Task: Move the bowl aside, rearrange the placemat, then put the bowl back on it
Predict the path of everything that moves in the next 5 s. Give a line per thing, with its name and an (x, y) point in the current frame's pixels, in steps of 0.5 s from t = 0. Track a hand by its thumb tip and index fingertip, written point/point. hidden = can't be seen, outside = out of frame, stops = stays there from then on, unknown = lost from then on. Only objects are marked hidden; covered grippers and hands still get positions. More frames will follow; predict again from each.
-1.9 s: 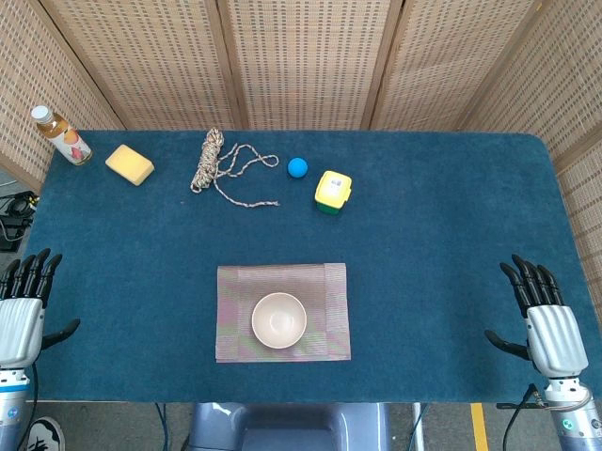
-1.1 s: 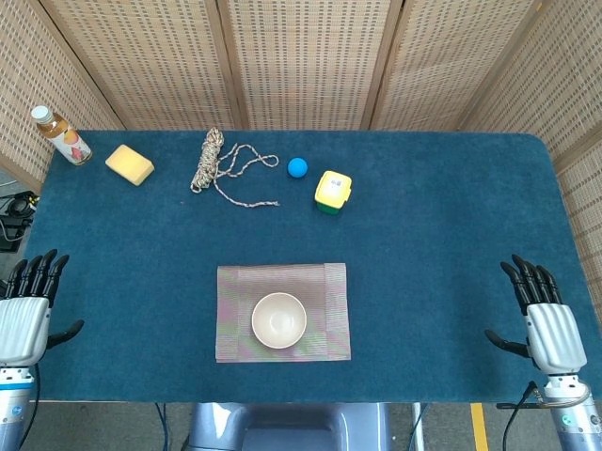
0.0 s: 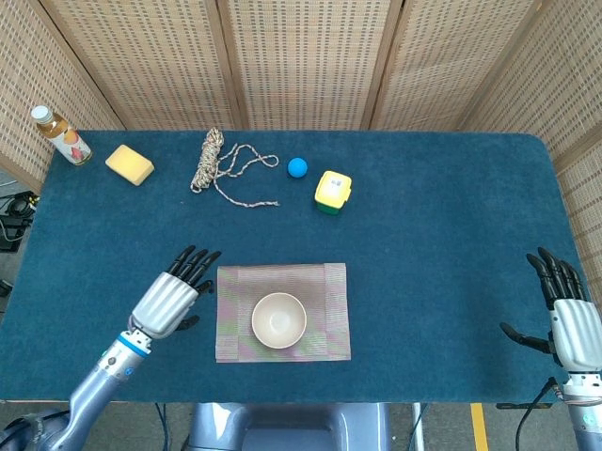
beige bowl: (279, 320) (279, 320) (279, 320) (278, 319) (264, 313) (220, 299) (154, 288) (121, 300) (106, 308) (100, 304) (108, 311)
left robot hand: (198, 319)/(212, 289) (231, 327)/(245, 305) (251, 326)/(263, 308) (262, 325)/(273, 311) (250, 319)/(260, 305) (201, 307)/(209, 293) (131, 306)/(137, 294) (98, 320)/(103, 308) (84, 330)/(89, 319) (83, 326)/(96, 290) (81, 310)/(90, 262)
right robot hand: (501, 325)/(528, 256) (511, 321)/(543, 252) (513, 321)/(546, 251) (516, 321)/(551, 252) (518, 322)/(554, 253) (513, 325)/(546, 256) (508, 328)/(539, 258) stops

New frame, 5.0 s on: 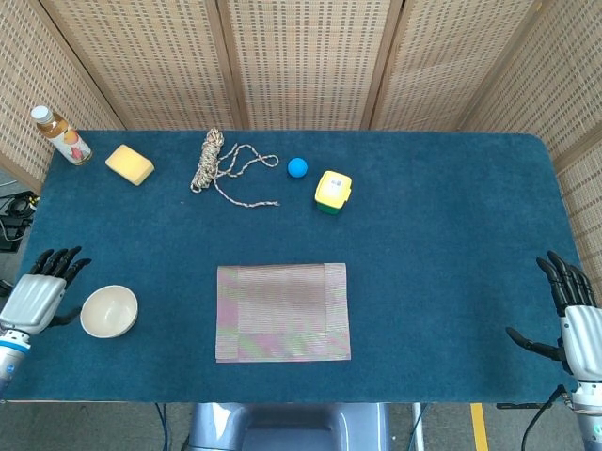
left robot hand: (81, 309)/(89, 260) (132, 302)/(143, 265) (192, 327)/(207, 298) (205, 347)/(224, 316) (208, 354)/(227, 326) (215, 357)/(234, 330) (220, 356)/(238, 330) (227, 352)/(243, 330) (231, 347)/(244, 331) (231, 341)/(239, 329) (220, 310)/(225, 302)
right robot hand: (507, 330)/(537, 259) (509, 330)/(539, 259) (517, 328)/(551, 258) (519, 328)/(554, 258) (519, 328)/(555, 258) (519, 328)/(555, 258) (519, 328)/(555, 258) (518, 328)/(554, 258) stops

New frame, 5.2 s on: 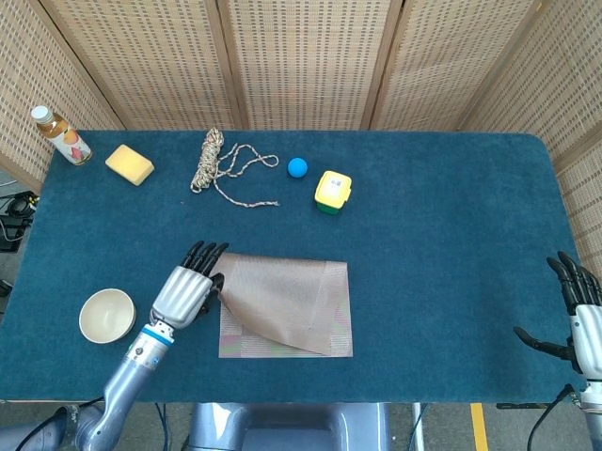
brown woven placemat: (284, 306) (282, 302) (277, 267) stops
left robot hand: (214, 296)/(219, 288) (207, 241)/(211, 230) (200, 195)/(204, 181) (193, 218)/(201, 166) (148, 264)/(148, 202) (102, 310)/(93, 247) (92, 312)/(77, 247) (85, 314)/(70, 247) (85, 319)/(74, 251) stops
right robot hand: (515, 329)/(548, 259) (512, 327)/(543, 257) (514, 322)/(543, 255) (510, 323)/(536, 255) (497, 329)/(517, 261) (473, 334)/(486, 265) (385, 345)/(378, 277) (352, 356)/(338, 291) (344, 358)/(326, 296) (341, 354)/(326, 294) (338, 349)/(327, 292)

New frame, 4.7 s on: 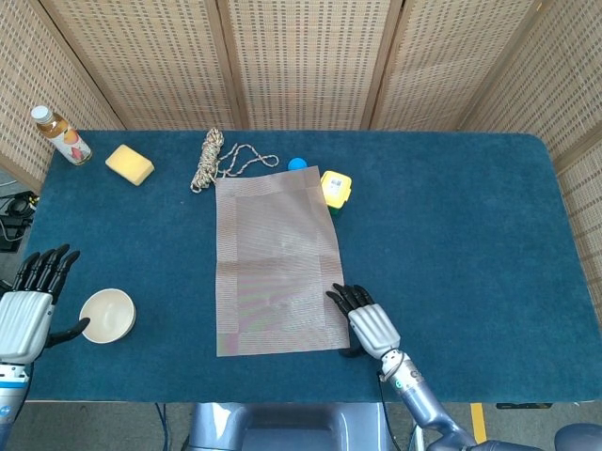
brown woven placemat: (278, 266) (277, 264) (275, 259) (275, 256) (275, 256) (274, 256) (274, 257) (278, 263) (297, 281) (329, 292) (334, 288)
right robot hand: (340, 351)/(327, 293) (337, 348)/(326, 291) (336, 338)/(327, 285) (335, 329)/(328, 288) (335, 325)/(330, 299) (337, 322)/(334, 308) (340, 320)/(337, 309) (354, 315)/(351, 304) (387, 318)/(383, 306) (431, 313)/(425, 301) (439, 286)/(433, 273)

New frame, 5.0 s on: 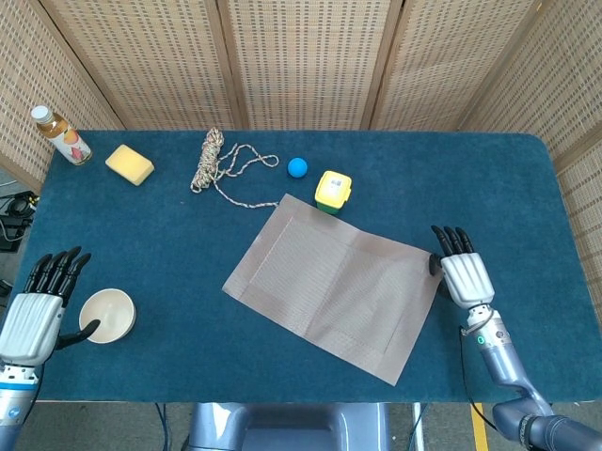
left robot hand: (99, 321)/(89, 255) (101, 320)/(93, 255) (129, 301)/(132, 235) (192, 291)/(213, 233) (224, 294)/(255, 242) (225, 294)/(256, 247) (226, 293)/(255, 250) (235, 291)/(264, 251) (242, 288)/(270, 253) (252, 279)/(265, 261) (246, 279)/(254, 268)
right robot hand: (439, 286)/(433, 273) (460, 292)/(464, 235) (500, 304)/(528, 240) (524, 301)/(567, 236) (536, 298)/(587, 232) (538, 297)/(591, 231) (539, 296)/(594, 230) (538, 296)/(593, 230) (537, 297)/(592, 230) (536, 298)/(589, 231) (534, 300)/(586, 232)

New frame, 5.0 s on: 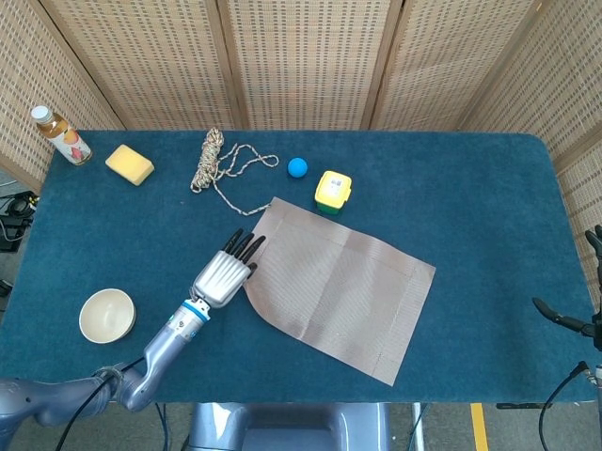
beige bowl: (107, 316) (107, 316) (107, 316) (107, 316) (107, 316) (107, 316) (107, 316) (107, 316) (108, 314) (112, 311) (138, 299)
brown woven placemat: (333, 290) (320, 303) (317, 313) (316, 317) stops
left robot hand: (246, 279)/(254, 268) (235, 317)/(245, 307) (241, 345)/(252, 336) (236, 351)/(261, 331) (181, 349)/(210, 306) (108, 355)/(124, 306) (91, 359)/(102, 320) (97, 352)/(105, 323) (107, 345)/(111, 327) (109, 341)/(110, 330) (131, 330)/(130, 322)
right robot hand: (534, 300)/(586, 232) (529, 303)/(579, 235) (530, 303)/(582, 235) (529, 303)/(579, 236) (525, 306)/(572, 239) (515, 312)/(559, 245) (504, 319)/(540, 251) (501, 320)/(537, 251) (501, 320)/(537, 251) (502, 321)/(538, 252) (505, 321)/(542, 252)

